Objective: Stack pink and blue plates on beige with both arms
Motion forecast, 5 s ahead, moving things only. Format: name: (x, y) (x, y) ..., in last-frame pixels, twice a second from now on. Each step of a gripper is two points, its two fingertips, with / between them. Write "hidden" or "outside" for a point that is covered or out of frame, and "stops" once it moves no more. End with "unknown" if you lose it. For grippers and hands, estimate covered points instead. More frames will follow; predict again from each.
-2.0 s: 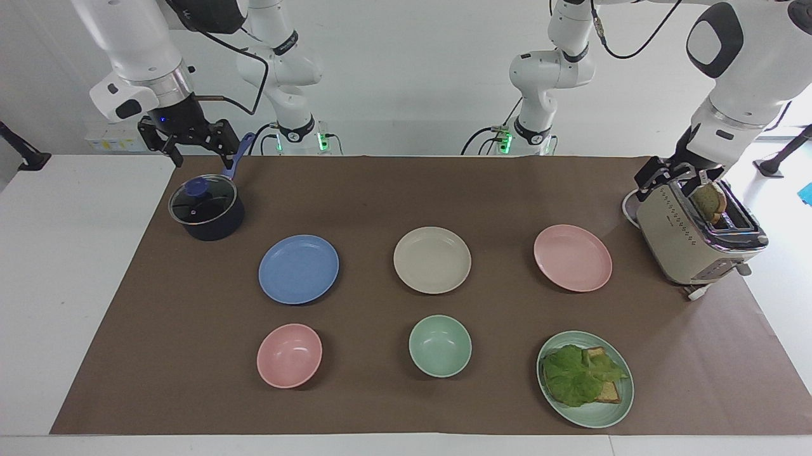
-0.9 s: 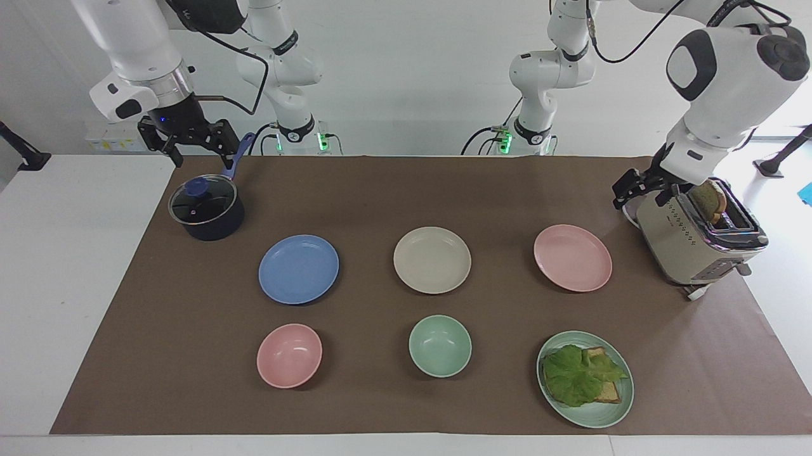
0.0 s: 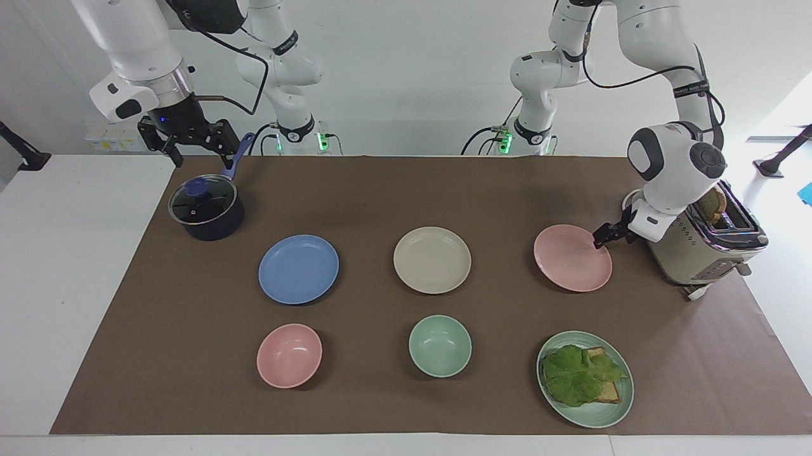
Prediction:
pink plate: (572, 257) (572, 257) (571, 254) (550, 251) (472, 253) (434, 253) stops
robot's left gripper: (598, 246)/(627, 240) (600, 246)/(612, 244) (607, 242)/(609, 241) (585, 239)/(587, 238) (497, 238)/(499, 237) (471, 243)/(473, 242) (481, 251)/(506, 245) (586, 247)/(622, 242) (627, 209)/(668, 207) (635, 200)/(677, 198) (636, 200)/(677, 198)
robot's right gripper: (181, 163)/(228, 165) (181, 163)/(228, 165) (181, 163)/(228, 165) (181, 163)/(228, 165) (181, 163)/(228, 165) (181, 163)/(228, 165) (181, 163)/(228, 165) (179, 169)/(226, 171) (188, 199)/(232, 201) (222, 247)/(262, 247) (243, 266)/(278, 264)

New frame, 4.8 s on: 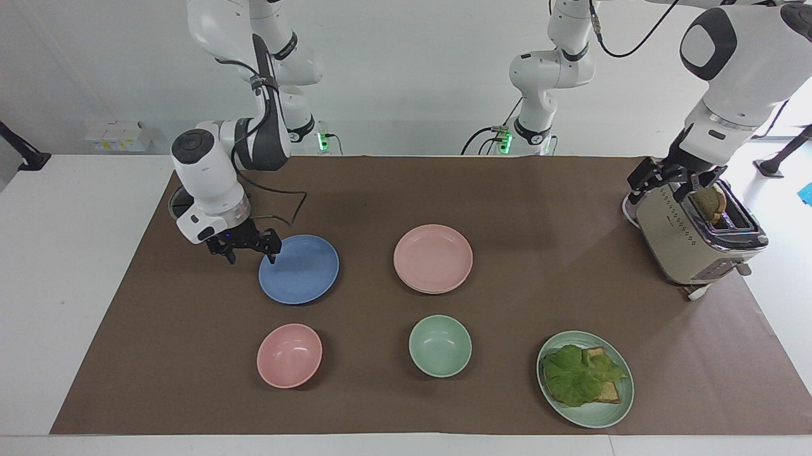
blue plate: (298, 269) (298, 269) (298, 269) (300, 269) (329, 253) (379, 239) (419, 244) (430, 249) stops
robot's right gripper: (237, 263)/(274, 262) (237, 275)/(268, 273) (253, 277)/(270, 276) (259, 275)/(261, 275) (282, 252)/(283, 251) (335, 242)/(336, 242) (379, 246)/(381, 246) (391, 250)/(393, 250) (393, 252)/(394, 252) (392, 253)/(397, 252) (364, 253)/(395, 249)

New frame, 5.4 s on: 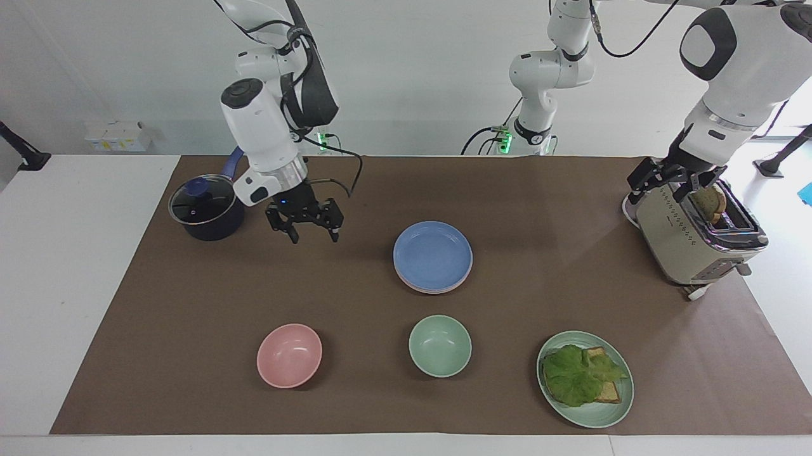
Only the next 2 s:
robot's right gripper: (299, 241)/(335, 240) (214, 193)/(256, 198) (188, 161)/(233, 168) (192, 157)/(237, 163) (193, 156)/(238, 162)

